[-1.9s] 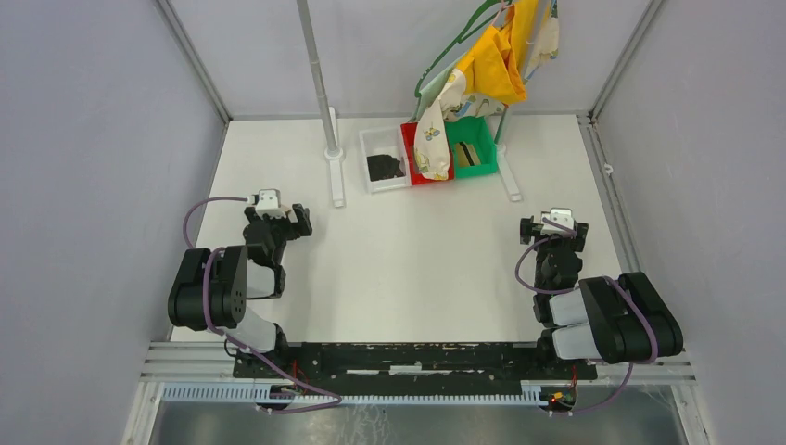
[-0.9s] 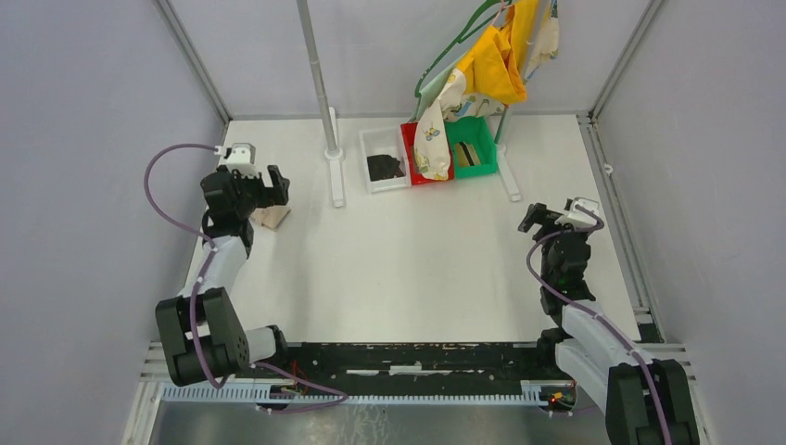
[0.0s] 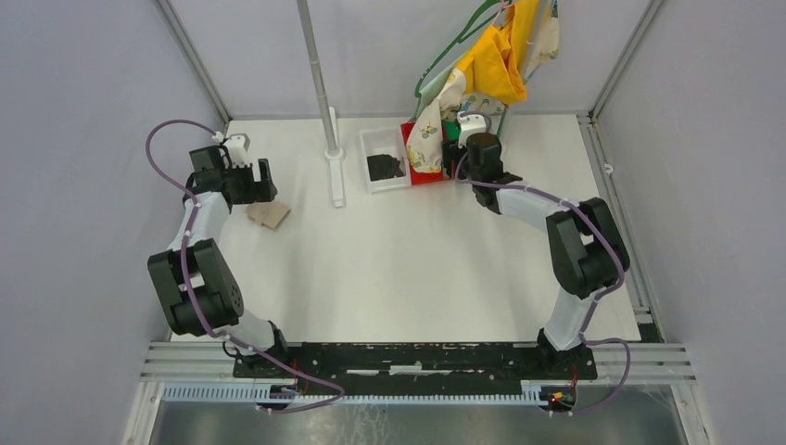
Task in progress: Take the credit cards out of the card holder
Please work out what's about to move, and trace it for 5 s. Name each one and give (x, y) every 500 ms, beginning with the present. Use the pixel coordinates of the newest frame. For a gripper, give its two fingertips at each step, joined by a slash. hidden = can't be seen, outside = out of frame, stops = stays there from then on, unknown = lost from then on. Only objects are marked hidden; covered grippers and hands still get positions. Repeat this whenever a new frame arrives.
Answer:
beige card holder: (268, 214) (268, 214) (268, 214) (275, 216) (297, 231) (334, 260) (339, 264) (339, 264) (342, 264) (344, 261) (357, 276)
white bin: (384, 160) (383, 160) (381, 196) (386, 212) (388, 221) stops
red bin: (427, 152) (426, 152) (425, 188) (433, 208) (435, 219) stops
green bin: (472, 148) (470, 146) (473, 177) (482, 202) (486, 216) stops
yellow and patterned garment on green hanger: (481, 76) (480, 75) (474, 88) (482, 89) stops
robot's left gripper: (245, 193)/(274, 191) (246, 193)/(271, 192) (250, 201)/(269, 202) (257, 203)/(269, 203) (279, 216)/(284, 218) (329, 245)/(329, 245) (335, 253)/(338, 256) (309, 249)/(328, 260) (324, 254)/(330, 256) (330, 253)/(330, 253) (342, 266)/(342, 266)
robot's right gripper: (447, 161)/(471, 156) (442, 159)/(454, 156) (447, 191)/(455, 189) (456, 223)/(464, 223) (458, 229)/(466, 228) (444, 227)/(463, 225) (412, 232)/(443, 222) (400, 250)/(430, 235) (401, 253)/(430, 238) (396, 259)/(424, 241) (373, 276)/(389, 246)

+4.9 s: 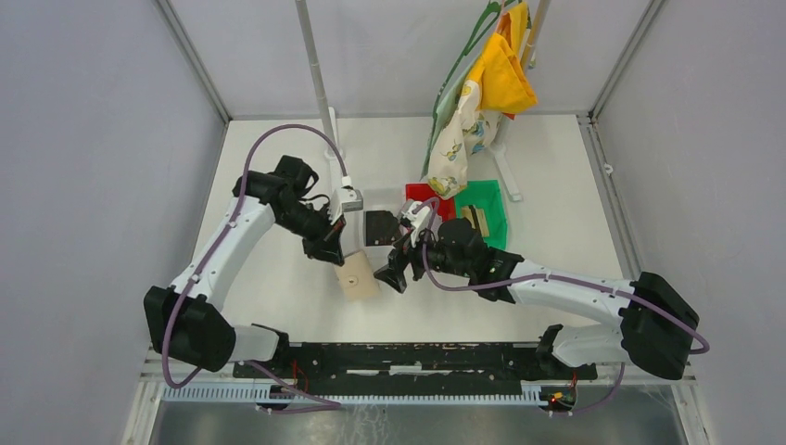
beige card holder: (356, 277) (360, 276) (361, 276) (362, 272) (363, 265) (361, 262) (364, 255) (366, 250) (363, 250) (357, 255) (357, 240)
robot's left gripper: (343, 262)/(343, 262) (346, 266)/(346, 266) (347, 263)/(347, 263) (345, 232)/(353, 267) (357, 231)/(363, 262) (357, 258)/(358, 274) (356, 260)/(356, 264) (358, 240)/(358, 245) (356, 230)/(360, 256) (359, 251)/(360, 258) (358, 237)/(360, 243)
robot's right gripper: (375, 274)/(394, 246) (371, 291)/(378, 258) (366, 299)/(366, 271) (367, 283)/(367, 281) (367, 276)/(367, 271) (366, 270)/(365, 264) (366, 279)/(365, 241) (365, 262)/(365, 239) (368, 261)/(368, 254) (367, 262)/(366, 256) (370, 239)/(381, 205)

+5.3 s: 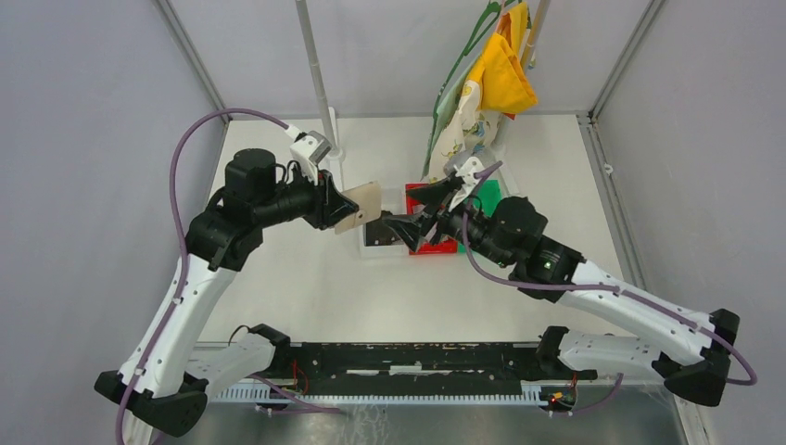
beige card holder: (357, 207) (351, 194) (348, 191) (346, 189) (346, 185) (347, 181) (356, 180) (359, 187) (360, 190) (363, 190) (374, 221)
robot's left gripper: (352, 202)/(357, 206) (344, 189)/(349, 190) (343, 187)/(348, 188) (343, 185)/(348, 186) (340, 182)/(346, 183) (337, 174)/(343, 175) (349, 174)/(353, 177) (354, 182)/(356, 186) (355, 186)/(357, 190) (355, 185)/(357, 189) (332, 186)/(352, 218)
robot's right gripper: (384, 216)/(406, 192) (348, 209)/(369, 192) (345, 198)/(364, 186) (343, 197)/(354, 189) (350, 196)/(350, 196) (347, 229)/(355, 217) (391, 208)/(413, 187) (371, 216)/(378, 199) (352, 219)/(353, 207) (354, 215)/(354, 215) (367, 217)/(367, 217)

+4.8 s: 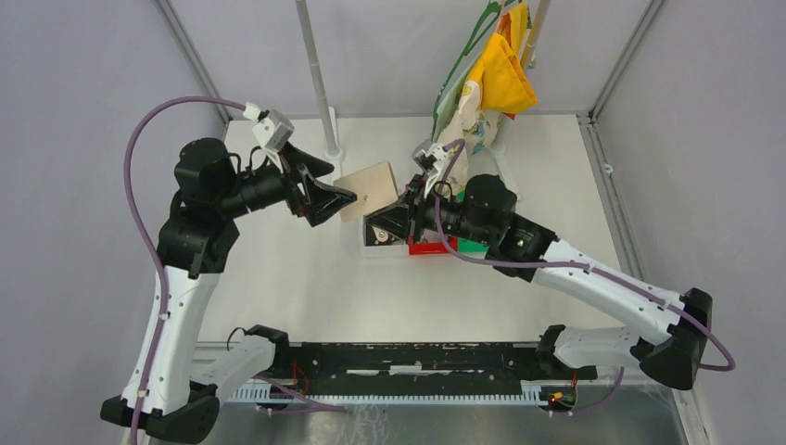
beige card holder: (367, 192) (389, 280) (370, 261) (367, 279) (354, 288) (340, 302) (333, 311) (328, 317) (347, 319) (356, 297) (366, 276)
robot's left gripper: (335, 168)/(356, 194) (335, 221)/(346, 252) (333, 250)/(335, 285) (328, 249)/(326, 283) (347, 244)/(340, 285) (355, 259)/(342, 305) (355, 263)/(340, 310) (353, 273)/(337, 316) (345, 293)/(343, 299) (345, 282)/(345, 282) (351, 264)/(351, 264)
robot's right gripper: (367, 217)/(367, 217) (383, 258)/(383, 258) (371, 260)/(371, 260) (365, 266)/(365, 266) (361, 290)/(361, 290) (336, 296)/(336, 296) (328, 300)/(328, 300) (325, 295)/(325, 295) (331, 279)/(331, 279) (358, 266)/(355, 213) (396, 291)/(393, 242)

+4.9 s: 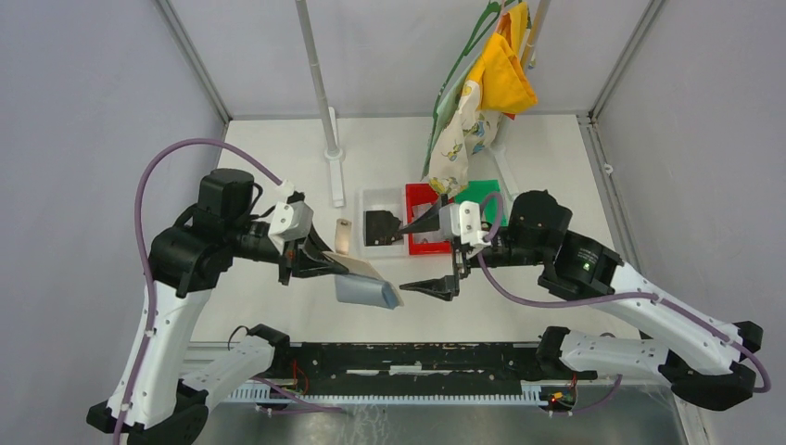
beige card holder: (364, 279) (372, 266) (372, 261) (364, 258) (364, 261) (353, 257) (349, 250) (360, 240) (375, 236) (374, 236) (366, 240)
robot's left gripper: (350, 269)/(350, 269) (354, 259)/(354, 259) (354, 259)/(354, 259) (355, 260)/(355, 260) (354, 227)/(351, 272) (340, 234)/(341, 285) (344, 247)/(345, 270) (355, 242)/(355, 246) (361, 239)/(361, 241) (361, 239)/(359, 247) (341, 227)/(345, 276)
robot's right gripper: (399, 283)/(398, 232) (392, 294)/(386, 260) (393, 283)/(390, 263) (375, 270)/(374, 263) (379, 254)/(379, 248) (367, 258)/(367, 253) (357, 259)/(357, 254) (371, 275)/(370, 245) (385, 274)/(383, 252) (379, 258)/(379, 251) (362, 246)/(362, 240)

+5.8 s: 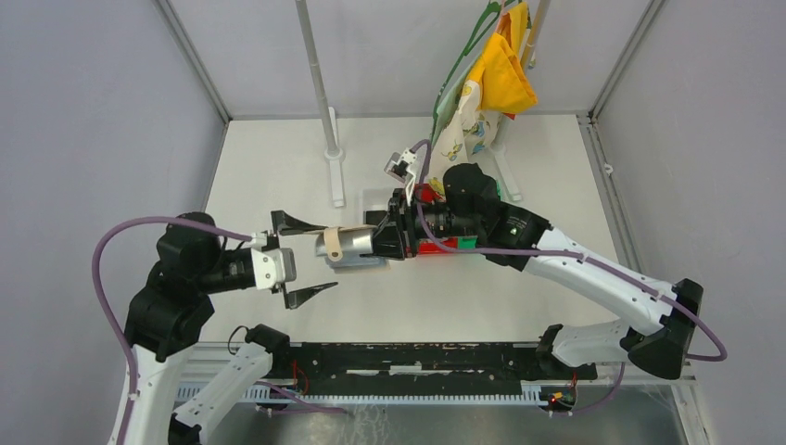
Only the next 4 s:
beige card holder: (351, 246) (350, 253) (343, 253) (337, 251) (341, 254) (350, 259) (355, 266) (357, 261) (360, 254)
robot's left gripper: (330, 229)/(338, 278) (326, 229)/(336, 271) (325, 229)/(334, 266) (318, 220)/(328, 244) (336, 229)/(336, 229) (349, 240)/(349, 240) (353, 249)/(353, 249) (354, 233)/(354, 263) (355, 246)/(354, 261)
robot's right gripper: (360, 251)/(362, 248) (357, 257)/(360, 255) (351, 253)/(354, 252) (340, 254)/(343, 253) (341, 265)/(343, 264) (355, 277)/(358, 267) (357, 259)/(359, 244) (357, 247)/(357, 247) (364, 239)/(364, 239)

